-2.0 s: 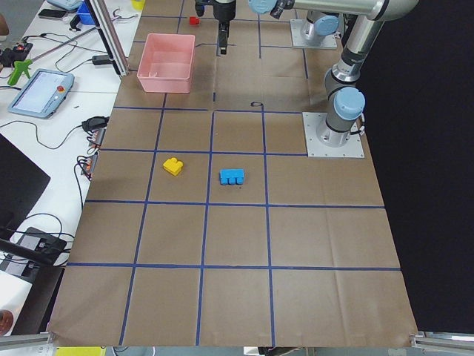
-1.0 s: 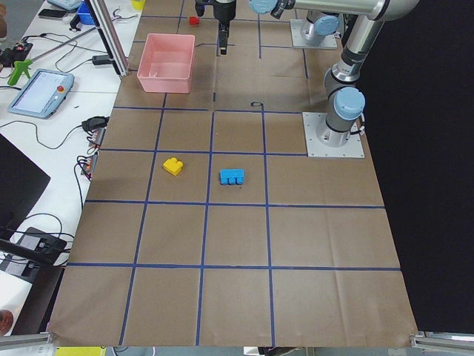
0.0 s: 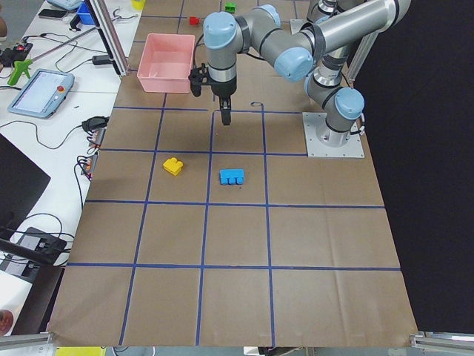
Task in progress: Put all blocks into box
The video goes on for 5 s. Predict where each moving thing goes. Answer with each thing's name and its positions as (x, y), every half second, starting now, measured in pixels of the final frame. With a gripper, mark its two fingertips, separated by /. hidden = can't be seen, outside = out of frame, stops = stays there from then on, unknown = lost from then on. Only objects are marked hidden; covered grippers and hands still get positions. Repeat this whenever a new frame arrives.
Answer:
robot's left gripper: (226, 124)/(225, 103) (227, 158)/(228, 135) (220, 174)/(221, 152) (222, 181)/(223, 161) (223, 184)/(224, 165) (224, 182)/(225, 163) (225, 183)/(226, 164) (228, 186)/(228, 167) (231, 186)/(231, 167) (231, 183)/(231, 173) (231, 181)/(232, 178)
robot's right gripper: outside outside outside outside outside outside outside outside outside (229, 4)/outside (230, 7)/outside

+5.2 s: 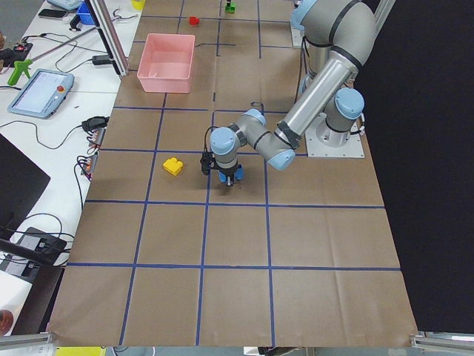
blue toy block: (231, 175) (214, 152) (197, 129) (186, 98) (175, 68) (167, 47) hidden hidden hidden hidden hidden
green toy block: (230, 7) (230, 7) (230, 7) (230, 5) (230, 2) (230, 1) hidden hidden hidden (179, 10) (170, 22)
robot's left gripper: (231, 181)/(231, 178) (224, 175)/(224, 172) (197, 138)/(198, 135) (174, 98)/(175, 95) (171, 57)/(171, 54) (169, 61)/(168, 59) (167, 71)/(166, 66) (165, 67)/(163, 53) (156, 72)/(154, 56) (147, 107)/(148, 89) (155, 138)/(162, 119)
robot's right gripper: (230, 7)/outside (231, 8)/(233, 1) (232, 10)/(234, 3) (232, 11)/(234, 4) (232, 10)/(234, 5) outside outside outside outside (183, 13)/(184, 11) (170, 28)/(171, 26)

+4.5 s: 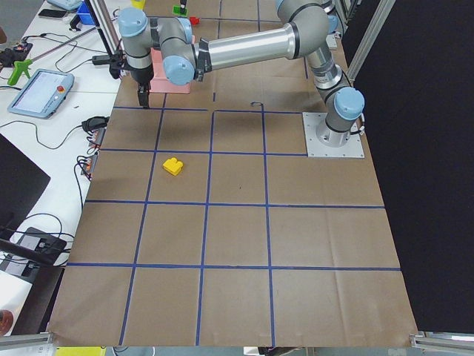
yellow toy block: (173, 166) (173, 166) (173, 166) (173, 166) (173, 166) (173, 166) (173, 166) (170, 163) (162, 152) (154, 140) (152, 109)
green toy block: (179, 10) (170, 23) (164, 36) (168, 47) (172, 58) stops
robot's left gripper: (147, 109)/(149, 91) (156, 139)/(163, 120) (164, 147)/(178, 129) (164, 159)/(178, 142) (162, 170)/(175, 155) (169, 173)/(181, 159) (170, 173)/(183, 159) (171, 172)/(180, 162) (165, 169)/(174, 159) (149, 147)/(159, 137) (146, 106)/(152, 96)
robot's right gripper: (183, 15)/(183, 13) (169, 29)/(170, 27) (167, 37)/(169, 34) (167, 34)/(169, 30) (174, 8)/(176, 1) outside outside (198, 15)/(199, 6) (196, 22)/(198, 14) (197, 26)/(198, 18) (195, 25)/(196, 18)

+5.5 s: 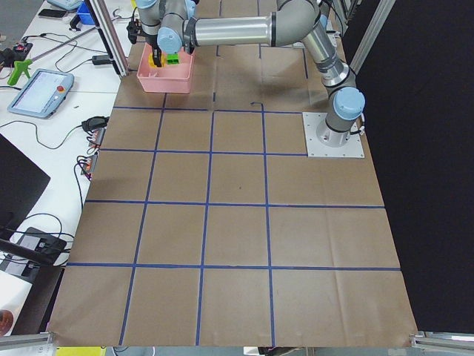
yellow toy block: (156, 60) (160, 63) (163, 66) stops
red toy block: hidden hidden hidden hidden hidden (166, 37) (170, 45) (176, 59) (182, 72) stops
robot's left gripper: (160, 66)/(160, 56) (166, 70)/(165, 60) (165, 66)/(165, 53) (170, 53)/(171, 38) (189, 56)/(194, 41) (212, 59)/(216, 44) (217, 57)/(221, 41) stops
robot's right gripper: (194, 26)/(195, 20) (194, 24)/(195, 21) (192, 12)/(192, 8) outside (192, 2)/outside (173, 29)/(174, 26) (160, 50)/(161, 47) (161, 51)/(163, 44) (167, 47)/(169, 40) (187, 16)/(187, 7) outside

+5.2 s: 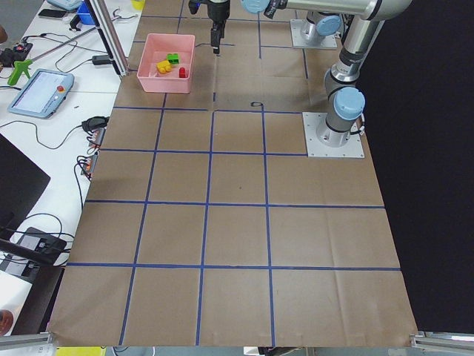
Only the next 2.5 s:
robot's right gripper: outside (233, 0)/outside outside outside stops

